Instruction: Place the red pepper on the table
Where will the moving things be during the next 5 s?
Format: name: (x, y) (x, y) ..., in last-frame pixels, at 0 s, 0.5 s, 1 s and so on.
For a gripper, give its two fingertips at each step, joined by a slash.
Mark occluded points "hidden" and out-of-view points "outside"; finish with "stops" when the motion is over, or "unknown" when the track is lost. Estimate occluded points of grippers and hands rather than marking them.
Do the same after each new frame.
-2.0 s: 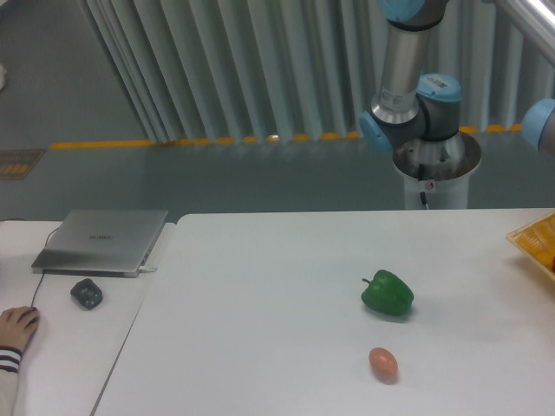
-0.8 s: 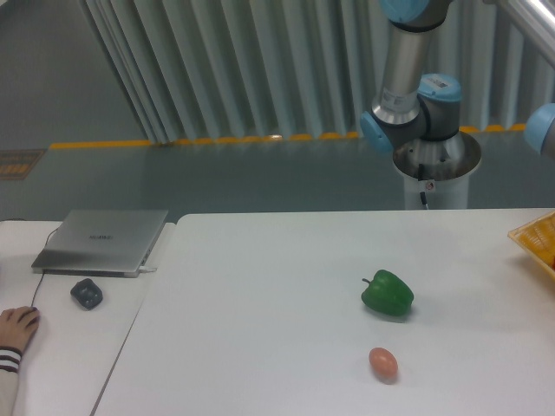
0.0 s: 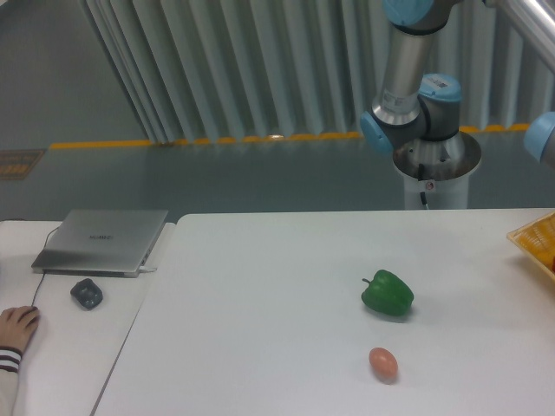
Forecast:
red bell pepper: (553, 263) hidden hidden hidden (545, 265) (510, 295) (473, 317) (460, 330) (451, 340) stops
gripper: outside outside outside outside outside (526, 312)/(516, 285) (486, 332)/(479, 303) (471, 345)/(464, 316) (464, 355)/(456, 324) (465, 354)/(455, 314) (484, 329)/(470, 293)

